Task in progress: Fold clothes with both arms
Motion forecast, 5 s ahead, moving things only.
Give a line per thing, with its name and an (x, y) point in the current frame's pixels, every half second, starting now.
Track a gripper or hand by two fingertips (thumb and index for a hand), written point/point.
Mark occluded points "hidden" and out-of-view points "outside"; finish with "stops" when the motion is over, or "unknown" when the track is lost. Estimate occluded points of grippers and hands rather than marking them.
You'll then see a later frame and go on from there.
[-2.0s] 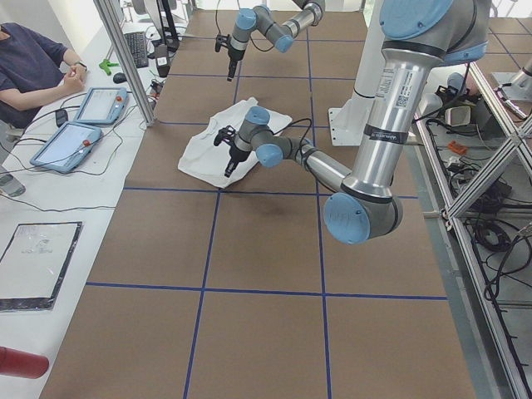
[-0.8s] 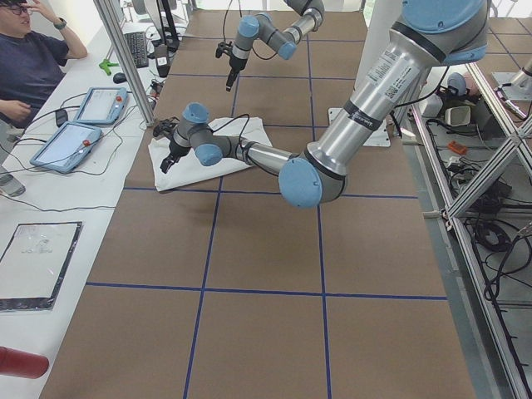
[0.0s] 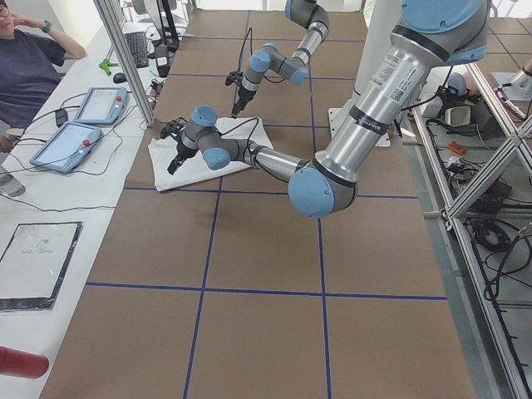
white cloth: (209, 154) (209, 154) (210, 154) (211, 153) (212, 152) (220, 147) (232, 139) (243, 132) (248, 129) stops
robot's right gripper: (234, 120)/(241, 111) (238, 123)/(243, 116) (240, 124)/(245, 118) (242, 124)/(244, 120) (243, 122)/(243, 122) (251, 108)/(251, 107) (273, 102)/(273, 102) (281, 105)/(282, 101) (261, 101)/(265, 90) (245, 110)/(250, 97) (268, 121)/(269, 107)

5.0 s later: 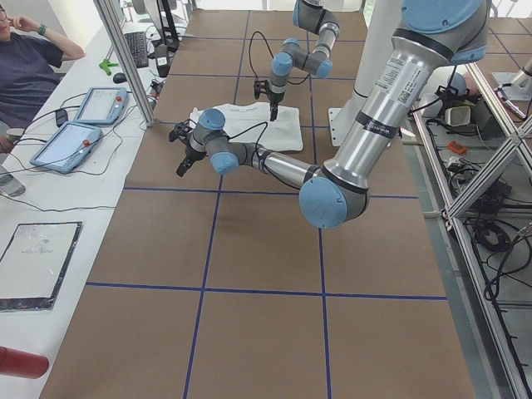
robot's left gripper: (180, 175)/(192, 161) (181, 176)/(193, 162) (181, 176)/(193, 162) (182, 175)/(193, 161) (184, 175)/(195, 160) (185, 172)/(197, 157) (208, 159)/(217, 143) (256, 145)/(261, 127) (290, 145)/(290, 128) (295, 148)/(294, 132) (294, 146)/(293, 137)
robot's right gripper: (271, 121)/(270, 107) (286, 125)/(282, 111) (291, 119)/(287, 107) (288, 111)/(285, 103) (287, 98)/(283, 89) (281, 98)/(276, 86) (275, 93)/(273, 82) (278, 85)/(277, 78) stops

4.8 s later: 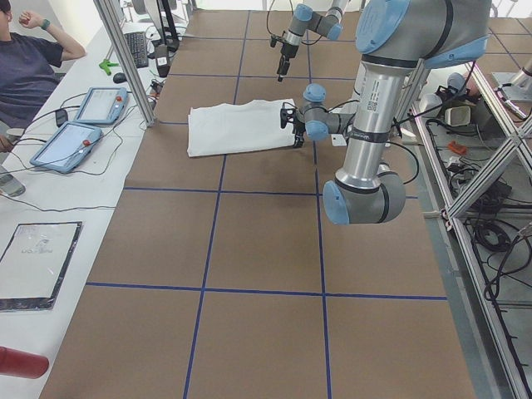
robot's left gripper: (294, 148)/(293, 134) (294, 146)/(293, 138) (293, 141)/(293, 140) (292, 140)/(292, 139) (292, 139)/(292, 139) (292, 139)/(292, 138) (291, 138)/(291, 138) (292, 138)/(292, 137) (292, 138)/(292, 137) (292, 137)/(292, 137) (294, 129)/(294, 128)
robot's right gripper: (279, 83)/(278, 76) (279, 83)/(278, 76) (278, 84)/(278, 77) (279, 89)/(285, 84) (282, 102)/(291, 96) (283, 106)/(293, 101) (285, 110)/(295, 106) (286, 114)/(294, 109) (286, 113)/(292, 110) (289, 108)/(290, 108) (290, 106)/(291, 106)

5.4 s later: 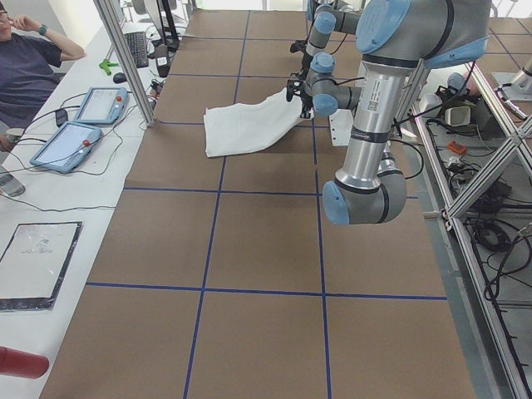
white cloth: (254, 125) (248, 126) (242, 128) (237, 130) (227, 132) (222, 133) stops
robot's left gripper: (302, 117)/(302, 116) (292, 110)/(292, 109) (260, 113)/(260, 113) (230, 123)/(230, 123) (209, 132)/(209, 132) (198, 136)/(198, 136) (200, 146)/(205, 134) (214, 150)/(219, 137) (199, 150)/(204, 138) (166, 149)/(170, 135) (160, 149)/(168, 135)
robot's right gripper: (300, 90)/(300, 89) (295, 83)/(296, 83) (271, 85)/(272, 85) (243, 96)/(244, 95) (226, 102)/(226, 102) (218, 103)/(219, 102) (212, 100)/(221, 93) (213, 98)/(224, 90) (213, 98)/(224, 90) (215, 100)/(226, 91) (215, 105)/(226, 98)

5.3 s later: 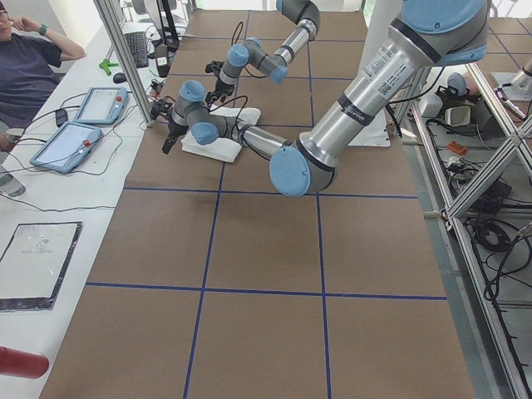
robot's left gripper: (166, 153)/(175, 138) (167, 153)/(177, 138) (170, 154)/(179, 139) (170, 154)/(180, 140) (173, 155)/(182, 140) (185, 155)/(195, 140) (186, 174)/(202, 161) (198, 233)/(213, 213) (213, 258)/(224, 234) (237, 270)/(245, 244) (264, 274)/(270, 246)
robot's right gripper: (209, 109)/(221, 104) (206, 114)/(218, 111) (211, 114)/(212, 114) (209, 109)/(209, 109) (204, 106)/(208, 104) (200, 98)/(209, 88) (211, 64)/(215, 52) (233, 27)/(231, 16) (258, 11)/(257, 3) (273, 9)/(273, 3) (271, 8)/(271, 0)

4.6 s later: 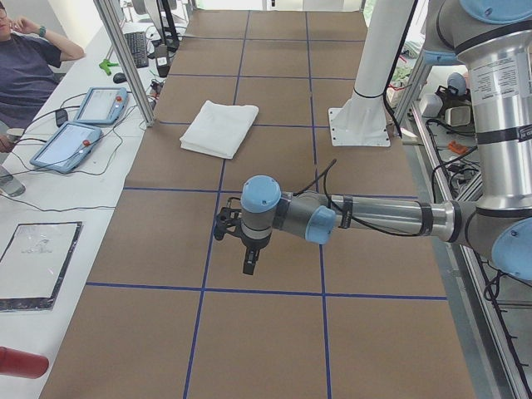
green plastic clamp: (107, 66) (107, 66) (107, 66) (107, 66) (107, 66) (109, 66) (111, 66) (107, 66) (97, 66) (86, 65) (81, 65)
hand (person's right) on the left: (10, 140)/(14, 145) (10, 140)/(14, 145) (10, 140)/(14, 145) (17, 125)/(21, 131) (29, 98)/(34, 106) (62, 78)/(69, 84) (97, 66)/(105, 70) (103, 64)/(109, 69) (92, 66)/(98, 71) (82, 69)/(88, 74) (76, 71)/(82, 76)
hand (person's left, with watch) on the right: (14, 27)/(8, 22) (14, 27)/(7, 21) (13, 27)/(6, 20) (13, 28)/(6, 21) (13, 29)/(5, 22) (15, 27)/(9, 20) (20, 23)/(14, 17) (23, 23)/(18, 16) (21, 23)/(16, 17) stops
robot's left gripper: (247, 270)/(255, 243) (265, 274)/(271, 247) (261, 285)/(265, 255) stops

